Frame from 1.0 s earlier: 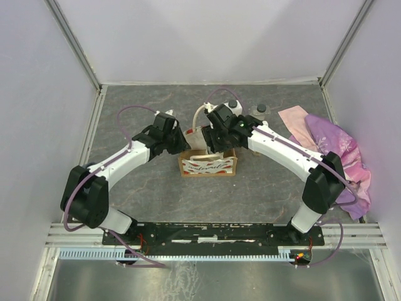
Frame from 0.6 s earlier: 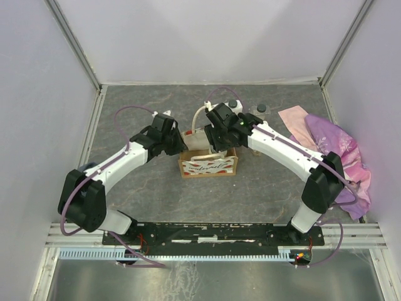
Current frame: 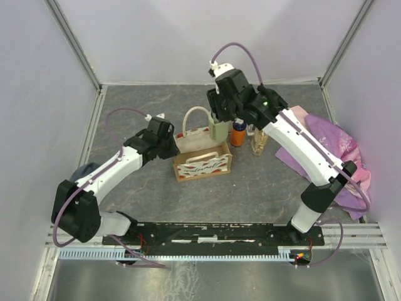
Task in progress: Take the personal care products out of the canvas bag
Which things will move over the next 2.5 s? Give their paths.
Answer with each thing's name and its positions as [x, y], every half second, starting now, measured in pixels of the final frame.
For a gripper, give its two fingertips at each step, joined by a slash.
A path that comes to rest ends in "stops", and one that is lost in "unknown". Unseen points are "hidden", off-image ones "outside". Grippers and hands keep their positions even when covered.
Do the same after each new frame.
pale green bottle: [219, 129] [239, 138] [246, 146] [244, 149] stops
robot's left gripper: [178, 152]/[179, 152] [170, 153]/[172, 152] [175, 156]/[177, 156] [178, 158]/[180, 157] [170, 147]/[178, 143] [144, 125]/[165, 115]
robot's right gripper: [214, 114]/[226, 109] [233, 109]/[245, 106] [242, 140]/[253, 138] [236, 132]/[257, 131] [215, 133]/[236, 128] [230, 117]/[255, 113]

